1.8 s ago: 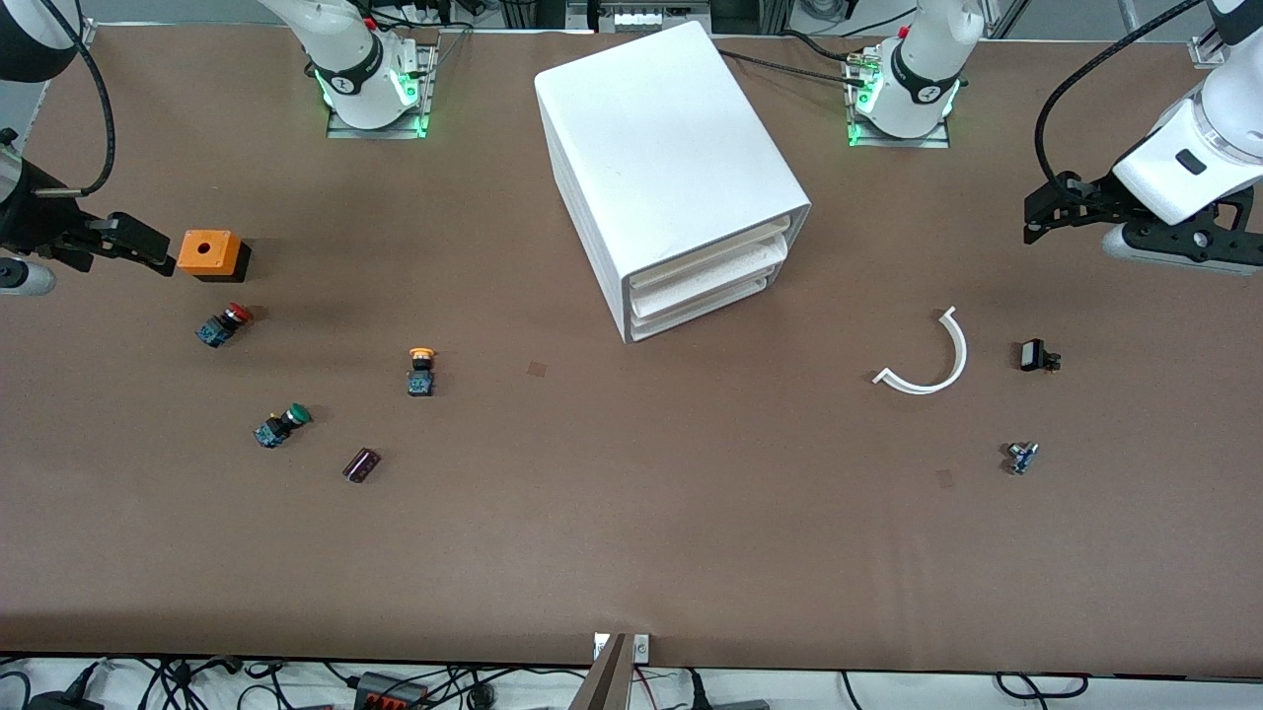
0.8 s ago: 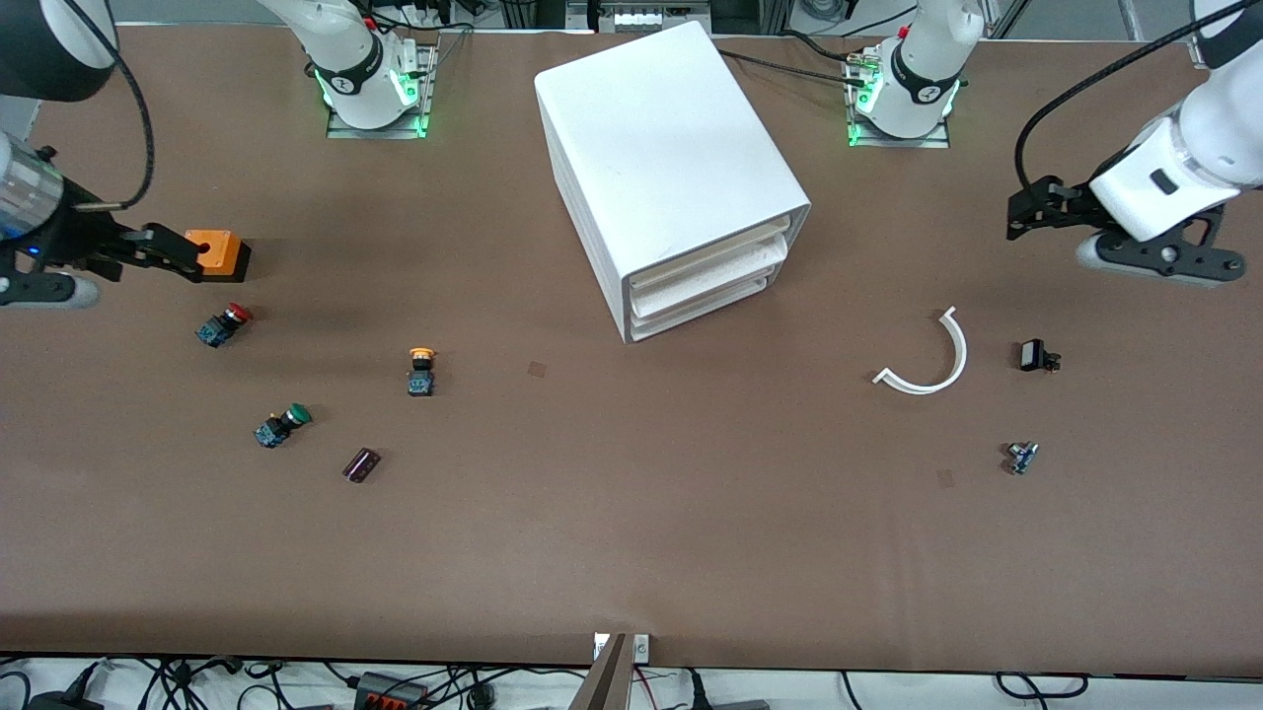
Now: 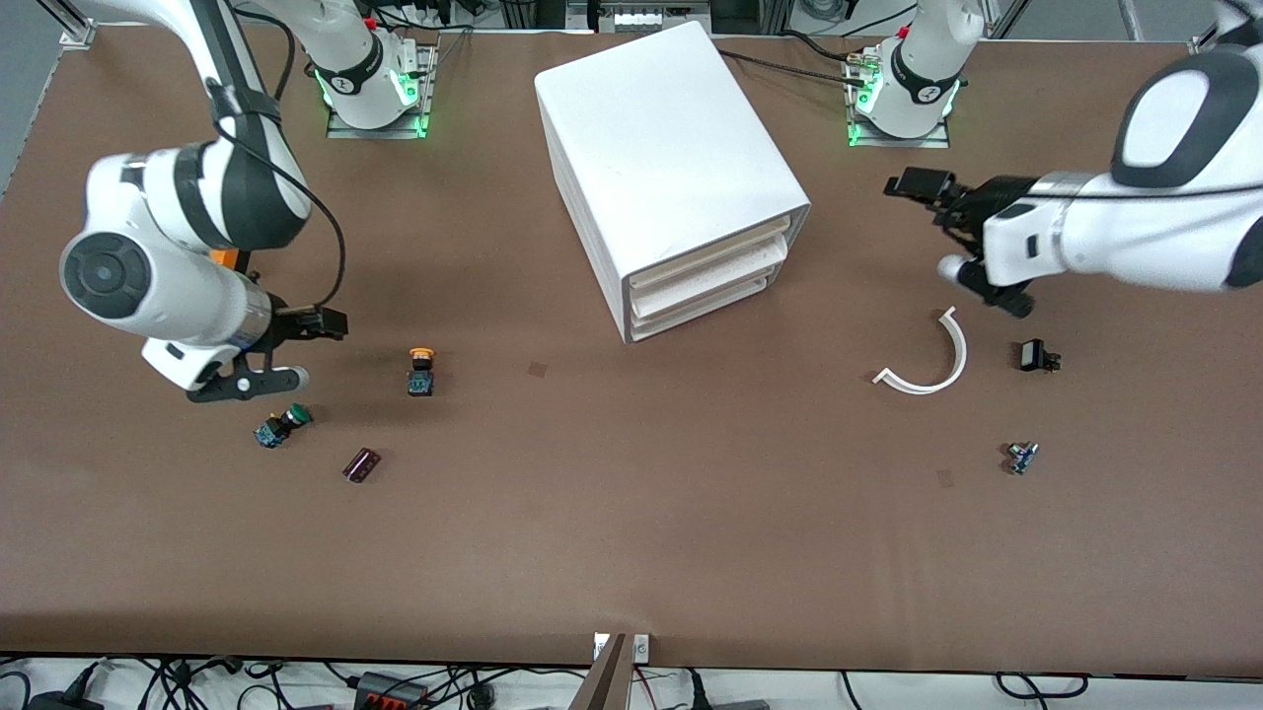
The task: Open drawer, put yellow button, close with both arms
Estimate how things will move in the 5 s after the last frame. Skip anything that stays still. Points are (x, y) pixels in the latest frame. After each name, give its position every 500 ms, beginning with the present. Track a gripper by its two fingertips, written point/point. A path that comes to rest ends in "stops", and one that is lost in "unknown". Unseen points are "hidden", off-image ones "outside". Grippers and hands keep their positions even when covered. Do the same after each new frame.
yellow push button: (420, 371) (420, 371) (420, 371) (420, 371) (420, 371) (418, 380) hidden hidden hidden (651, 302) (703, 290)
white drawer: (679, 183) (679, 183) (679, 183) (679, 183) (687, 203) (709, 247) (726, 280) stops
robot's left gripper: (889, 188)/(933, 217) (803, 260)/(818, 293) (767, 244)/(766, 267) (739, 225)/(738, 241) (743, 243)/(743, 247) (769, 293)/(769, 297) (789, 324)/(792, 342) (837, 306)/(863, 337) (938, 323)/(998, 349) (1024, 354)/(1102, 375) (1052, 360)/(1136, 366)
robot's right gripper: (273, 342)/(336, 334) (339, 370)/(396, 361) (373, 379)/(425, 371) (384, 377)/(435, 368) (389, 371)/(434, 364) (408, 370)/(426, 367) (402, 401)/(423, 397) (466, 409)/(490, 400) (539, 355)/(564, 345) (637, 298)/(661, 287) (685, 289)/(707, 278)

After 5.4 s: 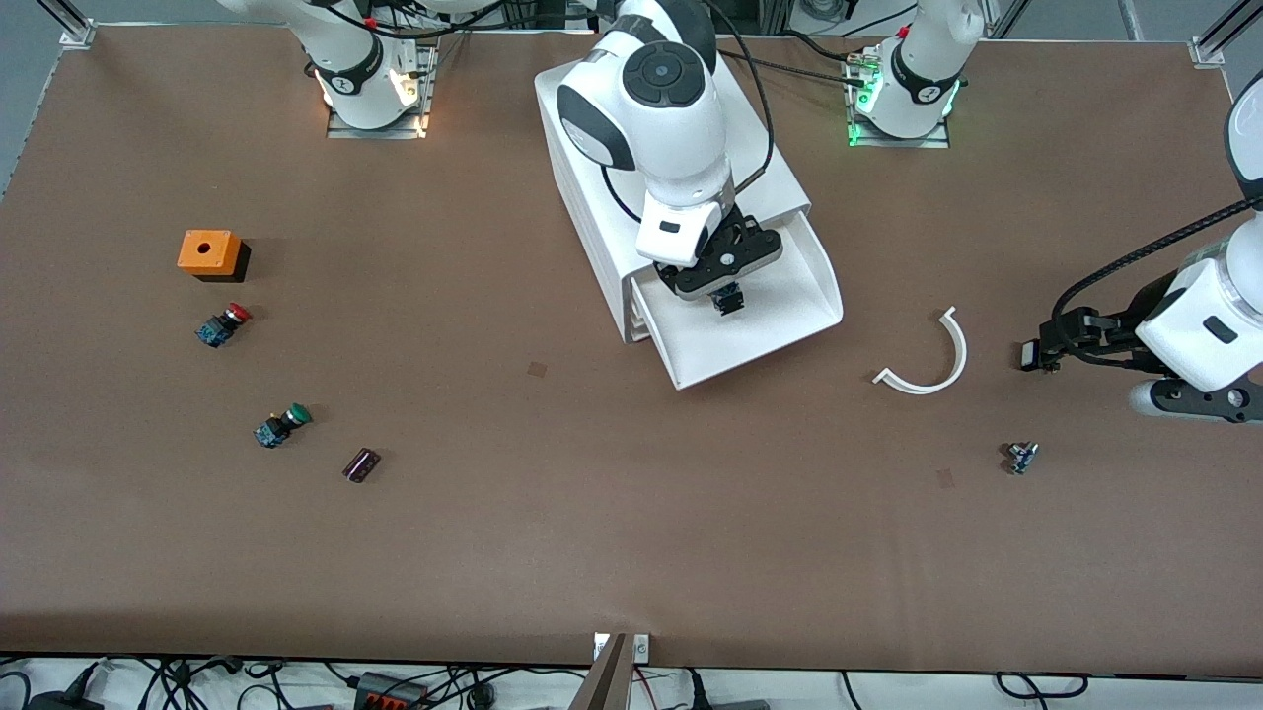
white drawer: (728, 284) (728, 284) (728, 284) (728, 284) (728, 284) (728, 284) (728, 284) (728, 284) (726, 281) (716, 263) (702, 233)
robot's left gripper: (1046, 354)/(1130, 361) (1044, 354)/(1128, 360) (1044, 354)/(1128, 360) (1044, 354)/(1128, 360) (1044, 354)/(1128, 360) (1021, 354)/(1102, 349) (917, 349)/(988, 342) (816, 378)/(878, 364) (766, 376)/(821, 357) (738, 342)/(793, 326) (709, 300)/(765, 287)
robot's right gripper: (705, 293)/(727, 282) (706, 296)/(728, 287) (710, 299)/(731, 289) (700, 302)/(740, 284) (700, 303)/(761, 277) (622, 312)/(691, 293) (457, 371)/(530, 367) (327, 398)/(397, 407) (255, 395)/(324, 412) (148, 365)/(215, 386) (51, 332)/(125, 343)

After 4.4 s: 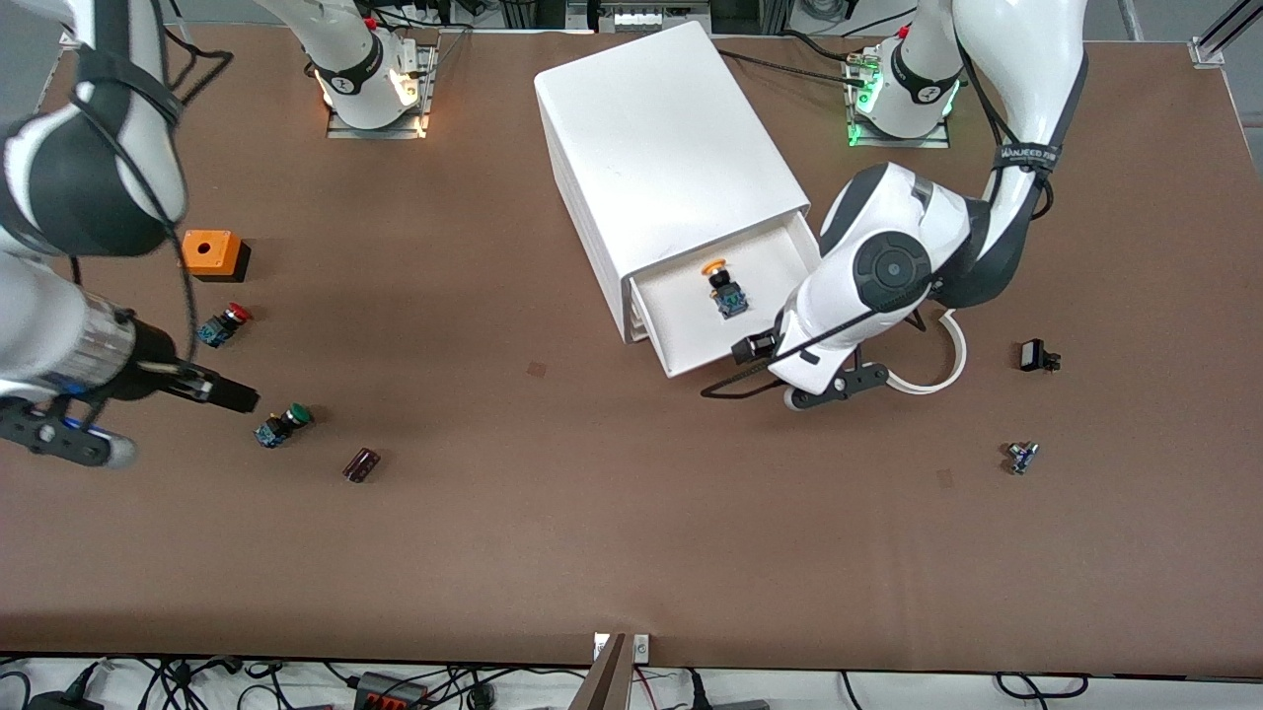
white drawer: (720, 272) (706, 242) (692, 212) (679, 183) stops
robot's left gripper: (747, 355)/(802, 338) (712, 306)/(768, 293) (700, 285)/(756, 274) (696, 276)/(753, 266) (729, 299)/(788, 287) (867, 344)/(936, 339) (997, 307)/(1076, 313) (1051, 238)/(1134, 246) (1039, 237)/(1121, 246) stops
robot's right gripper: (184, 380)/(250, 403) (66, 340)/(139, 353) (42, 316)/(120, 326) (68, 281)/(143, 288) (80, 267)/(155, 272) stops

